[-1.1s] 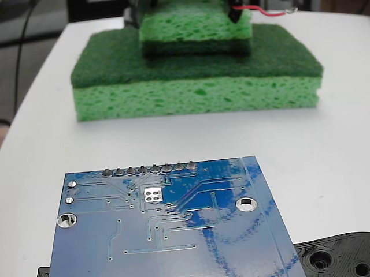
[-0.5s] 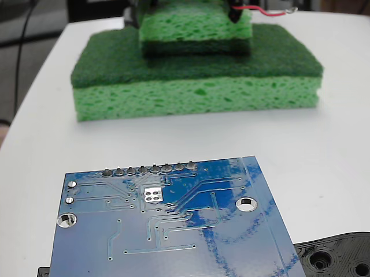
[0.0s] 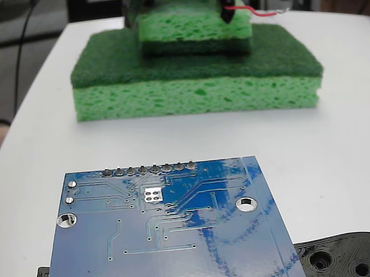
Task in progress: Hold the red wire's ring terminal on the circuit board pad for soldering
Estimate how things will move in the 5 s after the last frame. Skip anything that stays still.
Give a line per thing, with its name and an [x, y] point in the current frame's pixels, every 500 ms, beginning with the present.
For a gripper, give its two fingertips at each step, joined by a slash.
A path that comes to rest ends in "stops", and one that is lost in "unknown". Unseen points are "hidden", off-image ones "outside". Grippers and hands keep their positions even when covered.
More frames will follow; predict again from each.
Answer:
red wire with ring terminal: [256, 12] hidden hidden hidden [143, 32] [137, 67] [139, 105] [139, 131] [141, 138] [135, 151] [134, 157]
black robot gripper: [227, 21]/[129, 27] outside outside outside [131, 23]/[23, 5] [129, 49]/[30, 15] [135, 75]/[42, 25] [140, 92]/[52, 29] [144, 99]/[57, 32] [140, 110]/[57, 41] [139, 115]/[57, 45]

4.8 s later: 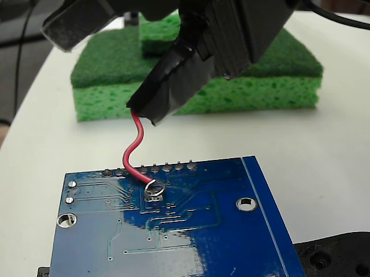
red wire with ring terminal: [135, 157] [134, 158] [134, 161] [132, 161] [131, 160] [131, 160] [139, 151] [136, 3] hidden hidden hidden
metal soldering iron: hidden hidden [258, 187] [257, 196] [257, 198] [257, 199] hidden hidden hidden hidden hidden
black robot gripper: [139, 114]/[57, 44] [139, 116]/[57, 45] [140, 118]/[58, 46] [140, 118]/[58, 46] [140, 116]/[58, 45] [139, 115]/[58, 44] [142, 108]/[58, 37] outside outside outside outside

